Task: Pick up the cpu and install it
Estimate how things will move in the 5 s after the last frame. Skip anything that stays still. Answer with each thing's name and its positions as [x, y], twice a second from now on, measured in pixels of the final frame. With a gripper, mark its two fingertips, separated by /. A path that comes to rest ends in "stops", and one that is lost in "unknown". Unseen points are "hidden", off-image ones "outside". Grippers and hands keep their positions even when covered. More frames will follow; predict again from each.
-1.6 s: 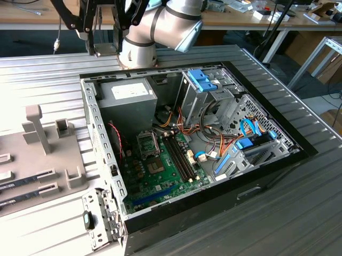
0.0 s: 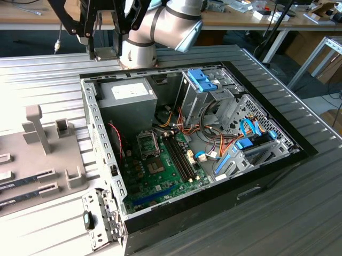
square silver CPU chip: [105, 54] [106, 56] [106, 57] [106, 58] [106, 59] [106, 60] [106, 62] [106, 63] stops
gripper: [115, 52]/[92, 55] [115, 54]/[92, 56] [115, 55]/[92, 57] [115, 56]/[92, 59] [115, 57]/[92, 60] [115, 58]/[93, 61] [115, 59]/[93, 62] [115, 60]/[93, 63] [115, 61]/[93, 64] stops

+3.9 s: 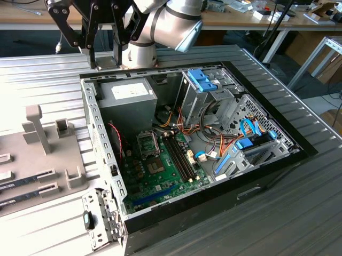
square silver CPU chip: [106, 63] [106, 64] [106, 65] [106, 66] [106, 67] [106, 68] [107, 69] [107, 71] [108, 72] [109, 74] [110, 75]
gripper: [115, 61]/[93, 64] [115, 62]/[93, 65] [115, 63]/[93, 66] [115, 64]/[93, 67] [115, 65]/[93, 68] [115, 66]/[93, 69] [115, 67]/[93, 71] [115, 69]/[94, 72] [116, 71]/[94, 74] [117, 72]/[96, 76] [118, 73]/[97, 77]

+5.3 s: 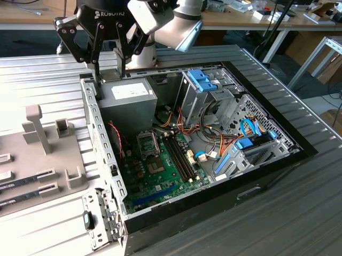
square silver CPU chip: [111, 76] [111, 77] [112, 78] [112, 78] [113, 80] [113, 82] [114, 83] [114, 85] [115, 87] stops
gripper: [119, 74]/[98, 77] [120, 75]/[99, 78] [120, 76]/[99, 79] [121, 77]/[100, 80] [121, 78]/[100, 82] [122, 79]/[101, 83] [122, 81]/[101, 85] [122, 82]/[102, 86] [123, 84]/[102, 88] stops

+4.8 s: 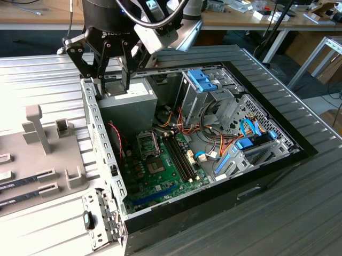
square silver CPU chip: [115, 89] [116, 90] [116, 91] [116, 92] [117, 93] [117, 94] [117, 95] [117, 97] [118, 98] stops
gripper: [123, 86]/[103, 90] [124, 87]/[103, 91] [124, 89]/[103, 93] [124, 90]/[104, 94] [124, 91]/[104, 95] [125, 92]/[104, 96] [125, 93]/[105, 97] [126, 94]/[105, 99] [126, 96]/[106, 100] stops

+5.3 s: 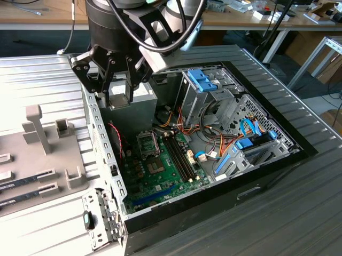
square silver CPU chip: [119, 101] [119, 102] [120, 103] [120, 104] [121, 105] [122, 106] [124, 107] [125, 108] [126, 109] stops
gripper: [127, 98]/[107, 103] [127, 99]/[107, 104] [127, 100]/[107, 105] [128, 101]/[108, 106] [128, 102]/[109, 106] [130, 103]/[110, 107] [131, 104]/[112, 109] [132, 105]/[113, 110] [133, 106]/[114, 111] stops

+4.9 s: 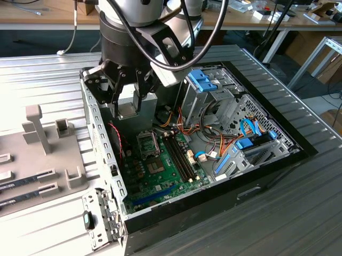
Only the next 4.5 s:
square silver CPU chip: [127, 111] [128, 112] [129, 112] [129, 113] [130, 114] [131, 115] [132, 116] [132, 117] stops
gripper: [135, 108]/[115, 112] [135, 109]/[116, 113] [136, 109]/[117, 114] [137, 110]/[118, 115] [137, 111]/[118, 116] [138, 112]/[119, 117] [139, 113]/[120, 118] [139, 113]/[120, 118] stops

